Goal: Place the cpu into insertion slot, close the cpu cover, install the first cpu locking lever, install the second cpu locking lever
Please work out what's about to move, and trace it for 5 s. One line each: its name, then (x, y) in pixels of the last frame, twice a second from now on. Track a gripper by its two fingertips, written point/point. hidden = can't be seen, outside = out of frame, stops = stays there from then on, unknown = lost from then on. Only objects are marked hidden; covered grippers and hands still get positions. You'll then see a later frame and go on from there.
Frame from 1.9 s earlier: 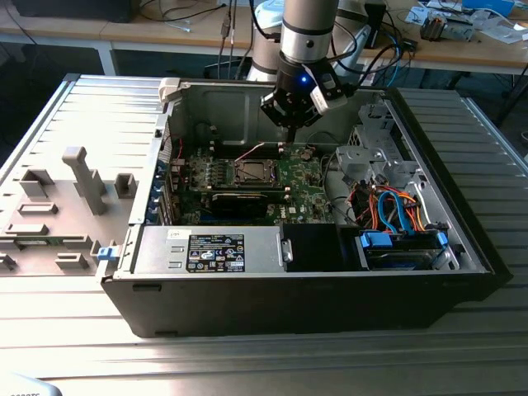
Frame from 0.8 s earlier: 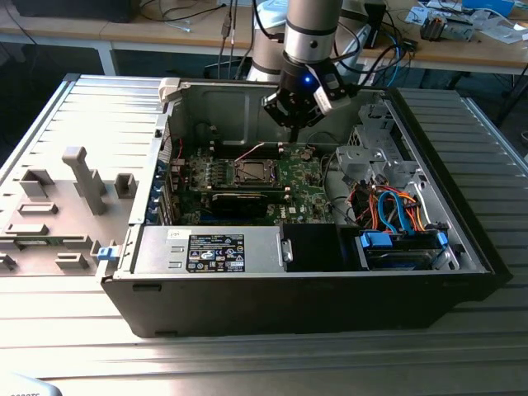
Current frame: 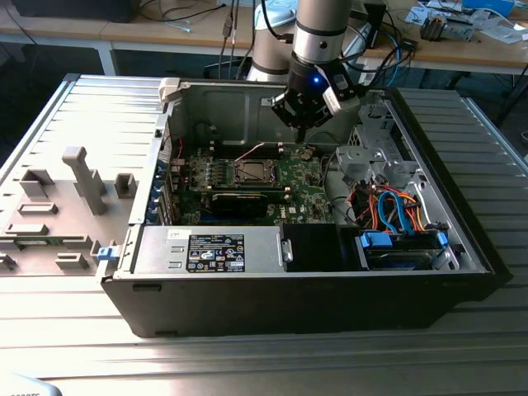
gripper: (299, 141)/(298, 141) (300, 141)/(300, 141) (301, 141)/(301, 141) (302, 141)/(302, 141) (303, 141)/(303, 141) (304, 141)/(304, 141) (305, 141)/(305, 141) (306, 141)/(306, 141) stops

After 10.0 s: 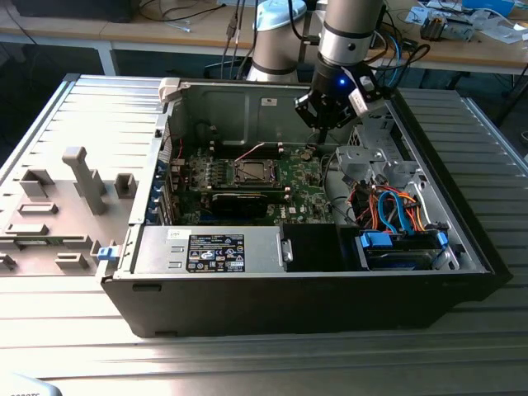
gripper: (319, 141)/(319, 141) (320, 141)/(320, 141) (321, 141)/(320, 141) (322, 141)/(321, 141) (322, 141)/(322, 141) (323, 142)/(322, 142) (324, 142)/(324, 142) (324, 142)/(324, 142) (320, 141)/(320, 141) (315, 140)/(315, 140) (302, 139)/(302, 139)

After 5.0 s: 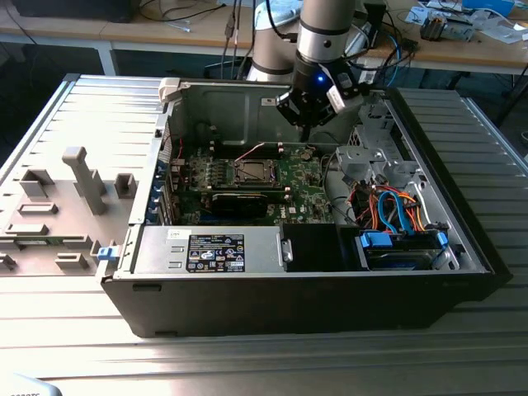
gripper: (302, 139)/(302, 139) (285, 139)/(285, 139) (265, 139)/(265, 139) (251, 142)/(250, 142) (247, 145)/(246, 145) (246, 148)/(246, 148) stops

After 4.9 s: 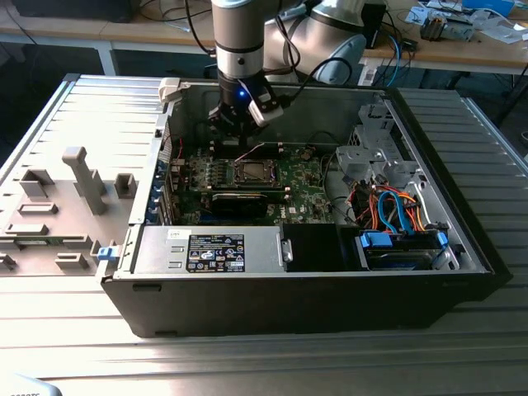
gripper: (243, 149)/(242, 149) (243, 150)/(242, 150) (244, 152)/(244, 152) (249, 155)/(249, 155) (253, 157)/(253, 157) (256, 157)/(255, 157) (259, 158)/(259, 158) stops

